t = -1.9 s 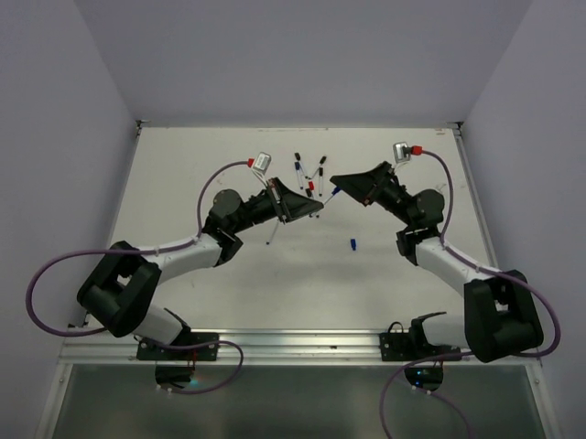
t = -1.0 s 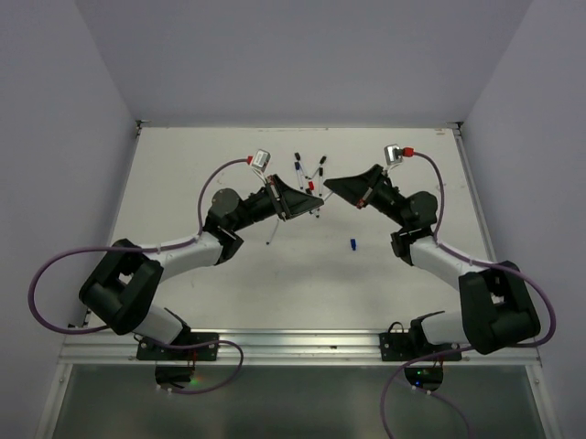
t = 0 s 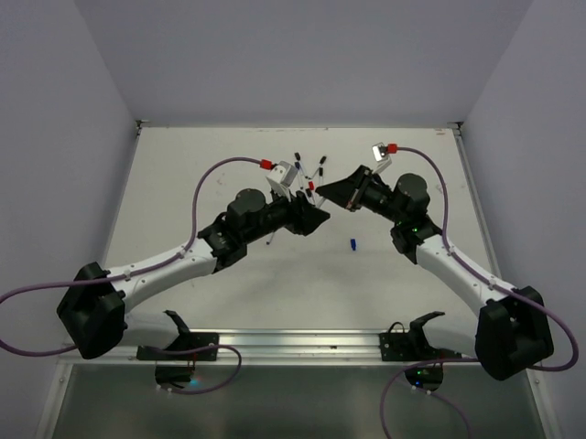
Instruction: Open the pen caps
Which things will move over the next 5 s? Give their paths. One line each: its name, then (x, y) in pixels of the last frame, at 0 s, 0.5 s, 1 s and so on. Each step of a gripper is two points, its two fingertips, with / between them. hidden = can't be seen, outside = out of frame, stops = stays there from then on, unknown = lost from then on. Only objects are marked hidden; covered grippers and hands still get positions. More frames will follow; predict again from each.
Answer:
white pen with blue tip: (318, 206) (316, 206) hidden hidden (310, 226) (301, 207) hidden hidden (266, 233) stops
robot's left gripper: (317, 207)/(329, 214) (329, 212)/(329, 213) (321, 200)/(322, 200) (312, 216)/(313, 216) (320, 240)/(320, 241) (273, 206)/(274, 206) (248, 228)/(249, 228) (257, 231)/(258, 231) (260, 229)/(262, 230) (260, 232)/(264, 232) (258, 235)/(264, 235)
robot's right gripper: (317, 189)/(318, 189) (315, 186)/(316, 185) (304, 174)/(307, 174) (304, 191)/(308, 191) (327, 167)/(329, 168) (353, 196)/(357, 197) (369, 239)/(373, 240) (367, 237)/(371, 237) (365, 236)/(369, 237) stops

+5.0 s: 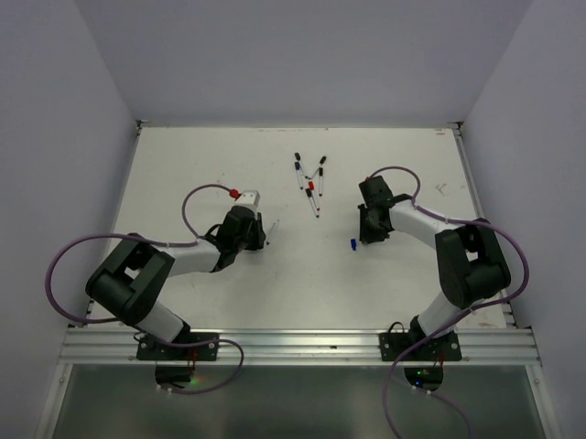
white pen with black tip: (313, 206) (313, 206) (313, 206) (313, 206) (313, 206) hidden hidden (305, 203) (297, 205) (293, 206) (290, 208)
black pen cap: (309, 193) (309, 193) (309, 193) (309, 193) hidden hidden hidden (301, 187) (292, 187) (289, 188) (286, 190)
robot's left gripper: (258, 235)/(264, 235) (257, 232)/(264, 232) (255, 226)/(265, 226) (250, 220)/(263, 221) (249, 219)/(262, 220) (250, 219)/(263, 220) (255, 223)/(267, 224) (281, 223)/(289, 222) (289, 215)/(295, 214) (292, 210)/(298, 209) (294, 208)/(297, 208)
robot's right gripper: (363, 240)/(368, 240) (360, 240)/(367, 240) (349, 217)/(373, 218) (312, 208)/(323, 206) (307, 207)/(316, 205) (312, 214)/(319, 212) (312, 215)/(313, 215) (307, 211)/(308, 211) (300, 216)/(301, 216) (297, 219)/(298, 219) (293, 219)/(293, 219)

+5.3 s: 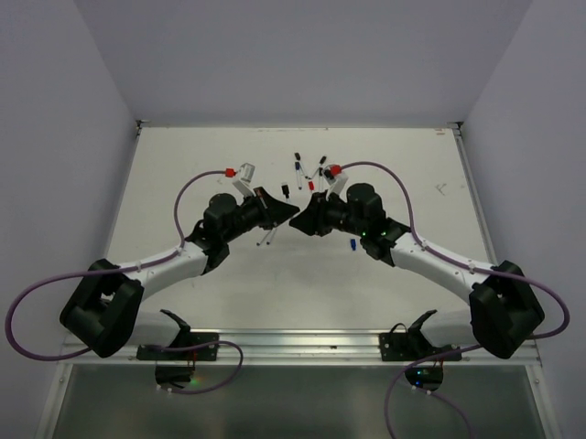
white pen with black tip: (288, 209) (288, 216) (295, 225) (296, 224) (298, 225) (300, 225) (300, 224) (302, 215) (300, 212) (295, 214) (299, 222)
black pen cap: (285, 190) (287, 196) (295, 205) (297, 205) (298, 206) (302, 206) (302, 205) (304, 197) (305, 194) (301, 195) (315, 195)
robot's left gripper: (297, 208)/(297, 208) (296, 215)/(296, 215) (302, 225)/(303, 225) (304, 224)/(304, 224) (302, 223)/(307, 225) (296, 225)/(304, 228) (307, 232)/(308, 232) (309, 233)/(309, 233) (297, 209)/(298, 209) (295, 218)/(296, 219) (301, 229)/(301, 229)
robot's right gripper: (290, 222)/(296, 220) (304, 212)/(324, 207) (292, 199)/(306, 196) (291, 199)/(298, 197) (292, 201)/(295, 201) (298, 202)/(301, 202) (298, 200)/(300, 200) (296, 197)/(297, 196) (294, 179)/(297, 178) (296, 188)/(299, 188) (304, 197)/(306, 197)

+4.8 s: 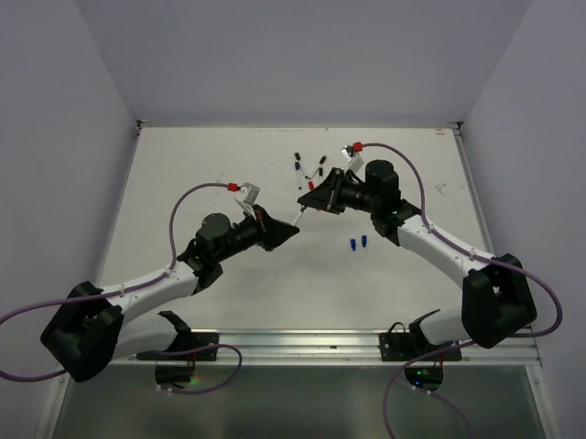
white pen with black tip: (296, 221) (305, 222) (278, 224) (248, 227) (252, 234) (254, 234) (255, 234) hidden hidden hidden hidden
black pen cap: (305, 204) (336, 176) (360, 200) (378, 233) (379, 239) (378, 239) stops
robot's left gripper: (298, 229)/(299, 229) (308, 236)/(308, 236) (267, 219)/(267, 219) (243, 234)/(244, 234) (248, 238)/(248, 238) (250, 235)/(255, 236) (250, 236)/(258, 237) (248, 236)/(262, 237) (248, 227)/(263, 228) (240, 215)/(257, 216) (243, 215)/(260, 217)
robot's right gripper: (302, 198)/(304, 199) (339, 161)/(341, 162) (360, 183)/(363, 184) (377, 229)/(381, 229) (378, 235)/(382, 236) (377, 234)/(380, 234) (373, 236)/(377, 236) (369, 235)/(378, 236) (361, 210)/(378, 212) (322, 194)/(329, 194) (311, 204)/(317, 203)

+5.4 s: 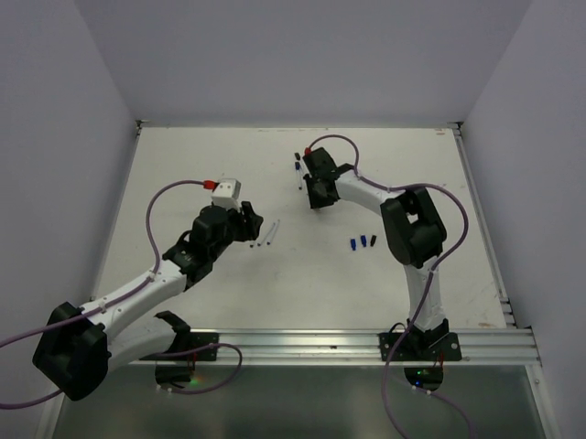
white pen with red tip: hidden (329, 193) (329, 193) (329, 193) (327, 197) (317, 208) (297, 212) (285, 209) (287, 215) (289, 218) (290, 220)
red pen cap: hidden (313, 193) (313, 193) (313, 193) (313, 192) (305, 195) (290, 194) (283, 188) (284, 194) (287, 198) (289, 200)
robot's left gripper: (245, 216)/(261, 217) (246, 218)/(262, 220) (249, 219)/(265, 221) (250, 219)/(265, 222) (250, 219)/(265, 222) (256, 222)/(271, 227) (282, 228)/(291, 238) (285, 227)/(293, 236) (288, 220)/(296, 229) (296, 225)/(297, 226) (297, 226)/(297, 226)
robot's right gripper: (314, 206)/(319, 205) (311, 189)/(325, 181) (318, 188)/(330, 176) (319, 199)/(328, 188) (321, 198)/(325, 193) (313, 210)/(314, 209) (290, 197)/(290, 197) (284, 201)/(284, 201) (286, 208)/(286, 208) (286, 213)/(287, 213) (286, 210)/(295, 205)

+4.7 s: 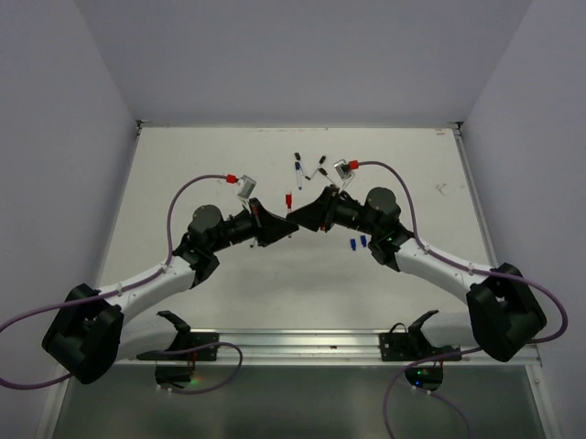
white pen with red tip: (289, 219) (290, 220) (289, 221) (292, 225) (286, 217) (287, 215) (293, 215) (290, 209) (269, 206) (239, 209) hidden
red pen cap: (288, 199) (289, 200) (289, 202) (292, 206) hidden hidden (291, 195) (288, 188) hidden hidden (388, 243)
robot's left gripper: (297, 225)/(297, 225) (297, 227)/(297, 227) (296, 227)/(296, 228) (302, 233)/(302, 233) (284, 211)/(285, 211) (291, 219)/(291, 220) (301, 221)/(301, 221) (295, 213)/(296, 213) (262, 210)/(262, 210) (232, 215)/(232, 215) (228, 232)/(229, 232)
robot's right gripper: (287, 216)/(291, 213) (284, 203)/(290, 200) (279, 202)/(280, 201) (284, 205)/(283, 204) (283, 185)/(286, 185) (291, 193)/(295, 193) (284, 190)/(285, 190) (278, 185)/(280, 184) (327, 194)/(331, 194) (387, 215)/(391, 216) (387, 242)/(391, 243)

